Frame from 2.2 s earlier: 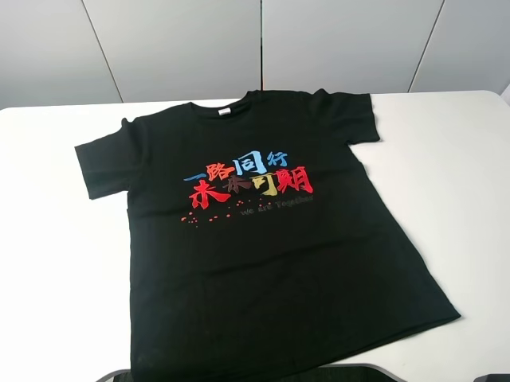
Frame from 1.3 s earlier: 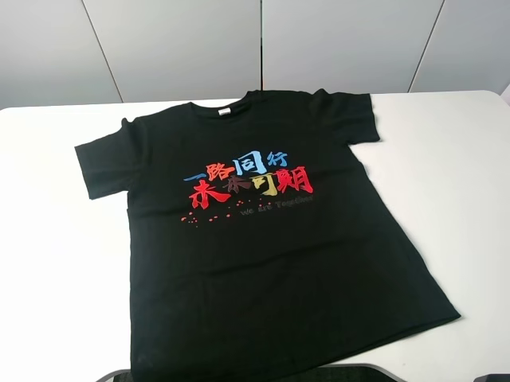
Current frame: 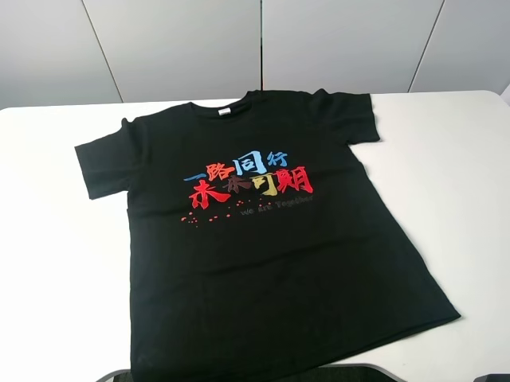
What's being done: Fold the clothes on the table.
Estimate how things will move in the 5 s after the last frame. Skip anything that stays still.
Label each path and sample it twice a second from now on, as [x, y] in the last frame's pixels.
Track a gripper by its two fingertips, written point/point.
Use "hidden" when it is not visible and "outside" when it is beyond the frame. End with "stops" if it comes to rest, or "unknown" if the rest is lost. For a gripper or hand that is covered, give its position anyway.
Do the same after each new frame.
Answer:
left gripper: outside outside outside outside [58, 131]/[64, 120] [122, 180]/[129, 172] [143, 210]/[148, 202] [145, 224]/[150, 216] [146, 233]/[151, 224] stops
right gripper: outside outside outside outside [447, 101]/[441, 86] [402, 130]/[393, 119] [379, 153]/[370, 145] [367, 157]/[359, 150] [357, 160]/[349, 154] [349, 162]/[341, 156] [341, 163]/[333, 157]

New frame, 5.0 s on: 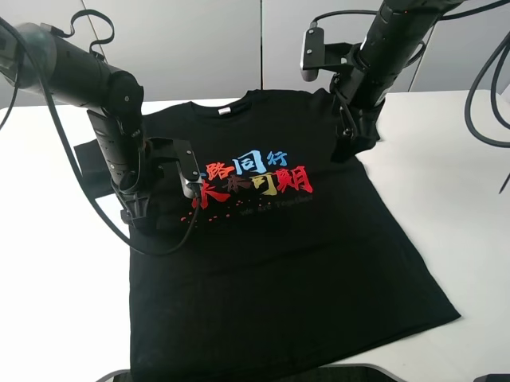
black printed T-shirt: [259, 227] [258, 228] [257, 230] [257, 230] [257, 230] [257, 230] [257, 229] [258, 230] [260, 231] [259, 227] [264, 184]
left gripper: [148, 234]/[153, 222] [147, 232]/[151, 221] [145, 230]/[150, 221] [145, 229]/[149, 220] [145, 229]/[149, 220] [145, 229]/[149, 220] [145, 229]/[149, 220] [145, 229]/[149, 221] [145, 230]/[149, 221] [150, 218]/[154, 210] [149, 158]/[154, 150]
right gripper: [340, 163]/[332, 158] [342, 173]/[335, 167] [344, 183]/[338, 177] [346, 192]/[339, 186] [343, 195]/[336, 187] [341, 198]/[335, 186] [340, 196]/[335, 184] [340, 195]/[336, 184] [342, 194]/[337, 186] [344, 182]/[338, 174] [360, 131]/[355, 122]

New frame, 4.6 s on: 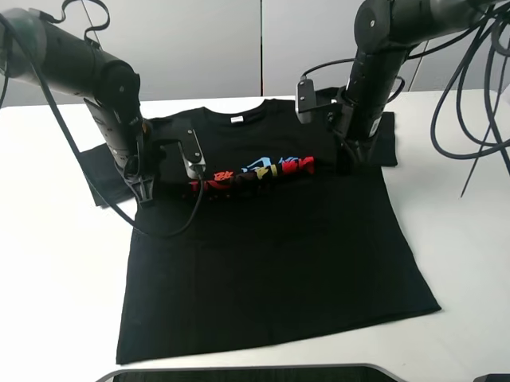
black printed T-shirt: [260, 223] [265, 174] [272, 126] [277, 113] [273, 95] [262, 74] [261, 120] [259, 161] [256, 167] stops
left gripper: [153, 212]/[157, 204] [149, 145]/[154, 137] [136, 86]/[142, 77] [126, 68]/[132, 58] [133, 55]/[139, 46] [141, 51]/[147, 42] [128, 98]/[134, 89] [118, 140]/[123, 132] [123, 155]/[128, 148] [141, 158]/[146, 151] [151, 161]/[156, 152]
right gripper: [344, 174]/[339, 166] [364, 120]/[359, 111] [400, 67]/[393, 56] [426, 49]/[416, 38] [414, 44]/[405, 33] [392, 52]/[385, 42] [388, 114]/[382, 104] [385, 168]/[378, 159] [376, 163]/[368, 155] [368, 156]/[360, 145] [363, 163]/[354, 146]

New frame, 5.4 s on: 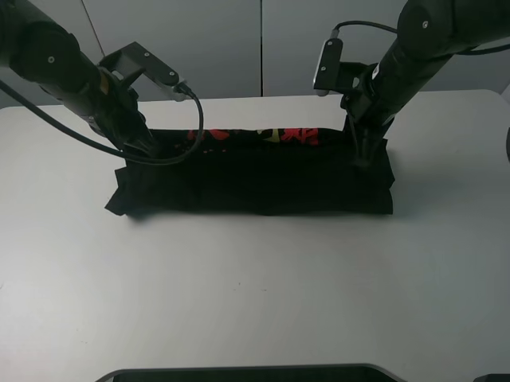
left gripper: [159, 162]/[163, 153] [147, 157]/[166, 142] [131, 134]/[151, 142] [89, 162]/[135, 163] [94, 189]/[139, 189] [96, 187]/[142, 186] [96, 186]/[142, 185] [97, 189]/[142, 188] [99, 192]/[143, 190] stops
right gripper: [359, 167]/[349, 147] [334, 158]/[326, 140] [328, 154]/[351, 144] [331, 146]/[379, 126] [340, 149]/[394, 131] [342, 150]/[397, 132] [342, 151]/[397, 132] [343, 159]/[396, 142] [344, 166]/[395, 152] [345, 174]/[394, 162] [345, 183]/[386, 172]

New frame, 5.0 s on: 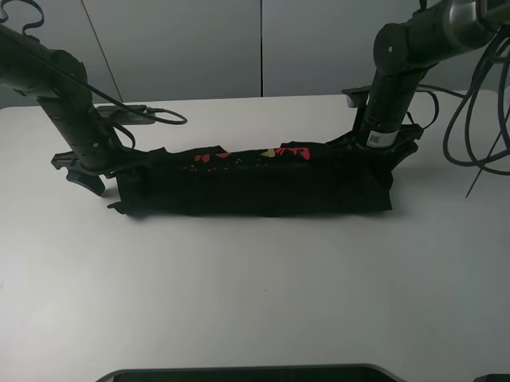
black printed T-shirt: [257, 180] [257, 180] [256, 180] [256, 179] [251, 174] [228, 169] [206, 172] [196, 175] [191, 175] [187, 176] [185, 177]
right gripper: [345, 184]/[386, 173] [344, 185]/[383, 175] [345, 183]/[367, 178] [347, 175]/[355, 174] [332, 152]/[340, 153] [274, 130]/[281, 133] [222, 134]/[229, 138] [193, 150]/[200, 154] [179, 149]/[185, 154] [171, 153]/[177, 157] [161, 158]/[168, 162]

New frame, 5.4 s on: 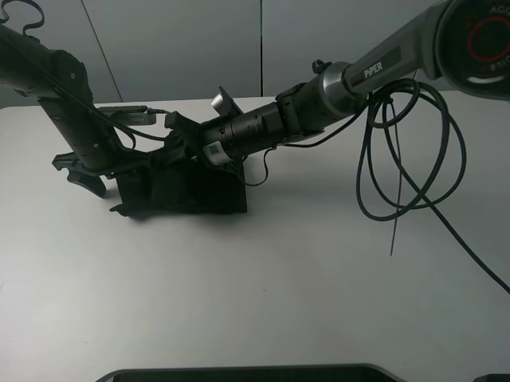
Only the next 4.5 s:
black printed T-shirt: [183, 178] [183, 179] [183, 180] [178, 180] [171, 181] stops
left gripper: [103, 197]/[145, 193] [101, 154]/[144, 153] [99, 112]/[144, 114] [99, 89]/[144, 92] [100, 79]/[145, 82] [100, 79]/[144, 83] [99, 70]/[143, 75] [80, 56]/[128, 62] [29, 68]/[77, 73] [0, 163]/[7, 151]
right gripper: [155, 162]/[161, 166] [157, 164]/[163, 168] [159, 166]/[166, 170] [143, 151]/[160, 159] [114, 123]/[148, 141] [163, 134]/[206, 136] [270, 95]/[312, 84] [331, 84]/[384, 65] [400, 54]/[475, 26] outside

